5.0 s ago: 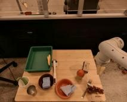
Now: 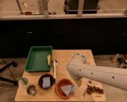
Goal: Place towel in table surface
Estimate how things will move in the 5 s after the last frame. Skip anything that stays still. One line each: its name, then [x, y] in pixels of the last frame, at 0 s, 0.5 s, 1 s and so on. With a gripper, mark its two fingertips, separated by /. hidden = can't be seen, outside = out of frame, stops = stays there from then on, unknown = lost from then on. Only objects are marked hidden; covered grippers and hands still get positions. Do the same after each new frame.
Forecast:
robot's right gripper: [79, 86]/[70, 72] [77, 87]/[67, 74] [76, 88]/[67, 75] [74, 89]/[66, 77] [74, 90]/[65, 77] [73, 91]/[63, 79] [70, 90]/[63, 83] [70, 91]/[62, 84] [69, 92]/[61, 85] [69, 94]/[60, 87] [66, 92]/[62, 89]

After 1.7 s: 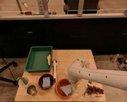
gray towel: [68, 90] [68, 90] [68, 90] [68, 90] [68, 90] [68, 90] [67, 90] [68, 90] [69, 89] [70, 88] [70, 88]
robot's right gripper: [74, 90]/[65, 77] [74, 90]/[64, 78] [72, 90]/[62, 81] [70, 90]/[63, 83] [70, 92]/[61, 85] [69, 93]/[61, 86] [68, 94]/[60, 88] [65, 91]/[64, 90] [65, 90]/[64, 89] [67, 89]/[64, 87] [68, 86]/[67, 86]

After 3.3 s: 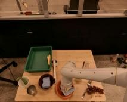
gray towel: [67, 90] [68, 89] [69, 89] [70, 88] [71, 87] [72, 86] [73, 85] [74, 85] [75, 84] [76, 83] [77, 82]
robot's right gripper: [66, 92]/[62, 89] [65, 90]/[64, 89] [65, 89]/[64, 88] [67, 87]/[66, 86] [69, 85]/[68, 84] [70, 84]/[69, 83] [71, 83]/[70, 82] [72, 83]/[71, 82] [73, 83]/[71, 81] [73, 82]/[71, 80] [74, 82]/[72, 80]

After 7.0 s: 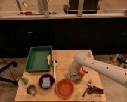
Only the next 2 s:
gray towel: [73, 75] [71, 73] [70, 72] [69, 72] [69, 72]
robot's right gripper: [69, 74]/[69, 74] [68, 71]/[67, 71] [67, 71]/[67, 70] [67, 71]/[65, 68] [69, 74]/[63, 65]

